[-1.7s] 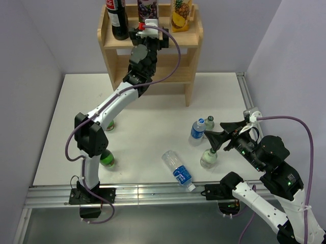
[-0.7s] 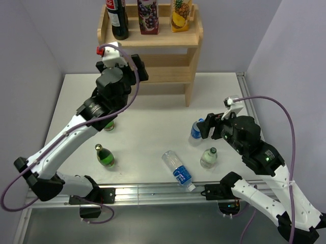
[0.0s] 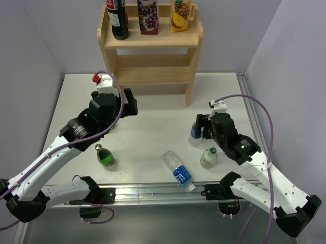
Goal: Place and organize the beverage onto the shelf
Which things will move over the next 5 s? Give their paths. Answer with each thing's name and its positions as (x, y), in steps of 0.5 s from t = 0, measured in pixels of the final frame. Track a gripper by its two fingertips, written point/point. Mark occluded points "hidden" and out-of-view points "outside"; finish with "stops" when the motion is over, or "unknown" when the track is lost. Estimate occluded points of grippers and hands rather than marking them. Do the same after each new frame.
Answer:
clear plastic bottle with blue label: (197, 132) (197, 132) (197, 132) (197, 133) (192, 130) (186, 128) (183, 131) (180, 134) (181, 122) (172, 83) (154, 33)
robot's left gripper: (115, 102)/(136, 101) (119, 110)/(139, 110) (124, 113)/(143, 114) (130, 114)/(149, 115) (154, 117)/(166, 127) (172, 127)/(176, 146) (182, 134)/(183, 154) (184, 141)/(184, 152) (183, 135)/(185, 146) (172, 92)/(182, 99) (150, 44)/(164, 47)
robot's right gripper: (195, 127)/(209, 125) (192, 130)/(207, 129) (191, 129)/(205, 128) (191, 130)/(201, 128) (186, 118)/(196, 115) (182, 130)/(189, 122) (178, 138)/(183, 127) (177, 139)/(182, 128) (181, 128)/(193, 111) (227, 112)/(246, 108) (221, 115)/(241, 113)

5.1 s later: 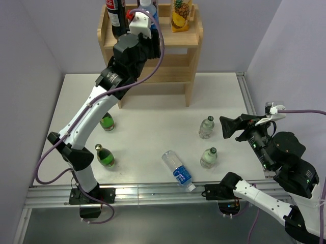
clear plastic bottle with blue label: (149, 23) (149, 18) (148, 14) stops
robot's left gripper: (146, 37)/(160, 39) (145, 32)/(158, 34) (142, 27)/(154, 29) (143, 25)/(156, 26) (144, 25)/(156, 26) (141, 30)/(158, 33) (138, 32)/(157, 35) (136, 37)/(157, 40) (133, 44)/(155, 48) (147, 75)/(167, 85) (154, 107)/(171, 120)
robot's right gripper: (220, 116)/(240, 113) (219, 117)/(239, 114) (217, 120)/(236, 116) (216, 121)/(235, 117) (216, 122)/(234, 118) (216, 122)/(234, 118) (215, 122)/(234, 118) (212, 122)/(231, 117) (209, 121)/(228, 116) (211, 121)/(230, 116) (217, 124)/(236, 119)

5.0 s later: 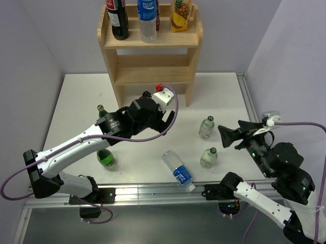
clear plastic bottle with blue label: (178, 170) (178, 170) (178, 170) (178, 170) (179, 170) (177, 164) hidden hidden (160, 117) (156, 107) (159, 113)
robot's left gripper: (154, 109)/(171, 122) (159, 146)/(165, 166) (169, 154)/(169, 175) (175, 155)/(171, 173) (177, 154)/(172, 170) (173, 159)/(170, 170) (169, 161)/(168, 172) (151, 156)/(154, 168) (148, 125)/(157, 133) (152, 117)/(159, 125) (159, 123)/(163, 133)
robot's right gripper: (219, 124)/(237, 120) (225, 130)/(243, 125) (229, 134)/(246, 128) (228, 135)/(246, 128) (228, 137)/(245, 129) (233, 140)/(250, 131) (235, 140)/(252, 131) (233, 132)/(250, 127) (213, 121)/(230, 118) (183, 117)/(197, 111) (158, 122)/(167, 111)

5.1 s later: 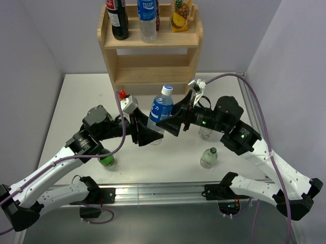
clear plastic bottle with blue label: (160, 115) (161, 114) (163, 108) (177, 65) (182, 45) (187, 26) (188, 19) (186, 14) stops
robot's left gripper: (160, 125)/(163, 135) (160, 129)/(162, 139) (149, 110)/(159, 126) (123, 108)/(140, 120) (126, 118)/(142, 129) stops
robot's right gripper: (156, 122)/(164, 110) (152, 123)/(156, 114) (153, 113)/(161, 103) (165, 66)/(180, 58) (176, 33)/(193, 28) (177, 24)/(193, 19) (179, 18)/(195, 14) (177, 15)/(193, 11) stops

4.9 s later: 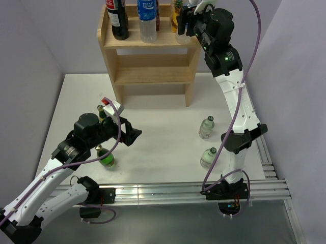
clear plastic bottle with blue label: (187, 16) (186, 15) (185, 14) (184, 13) (182, 13) stops
robot's left gripper: (127, 120)/(141, 131) (127, 120)/(141, 131) (127, 120)/(141, 131) (127, 120)/(141, 131) (126, 120)/(140, 131) (126, 119)/(140, 130) (125, 118)/(139, 128) (123, 117)/(137, 126) (119, 115)/(135, 122) (97, 109)/(115, 108) (86, 116)/(104, 109)
robot's right gripper: (178, 17)/(194, 12) (175, 19)/(191, 15) (176, 17)/(191, 14) (175, 17)/(189, 14) (173, 17)/(187, 14) (172, 18)/(189, 15) (168, 31)/(186, 27) (172, 34)/(191, 30) (177, 38)/(196, 34) (182, 56)/(199, 52) (190, 91)/(208, 88)

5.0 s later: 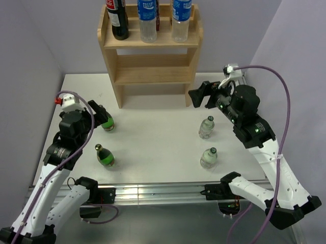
green glass bottle: (105, 119) (105, 119) (105, 119) (105, 119) (104, 121) (122, 123) (138, 123) (142, 127) (142, 128) stops
robot's left gripper: (86, 116)/(104, 109) (94, 119)/(112, 114) (92, 112)/(106, 107) (97, 111)/(104, 109) (98, 113)/(104, 111) (117, 113)/(122, 113) (131, 112)/(136, 114) (136, 116)/(141, 118) (136, 117)/(140, 120) (137, 118)/(141, 120) (136, 111)/(145, 117)
robot's right gripper: (190, 91)/(208, 88) (182, 114)/(195, 107) (178, 119)/(189, 111) (177, 121)/(188, 113) (173, 121)/(183, 113) (154, 127)/(165, 119) (144, 135)/(155, 124) (139, 139)/(147, 125) (138, 140)/(144, 127) stops

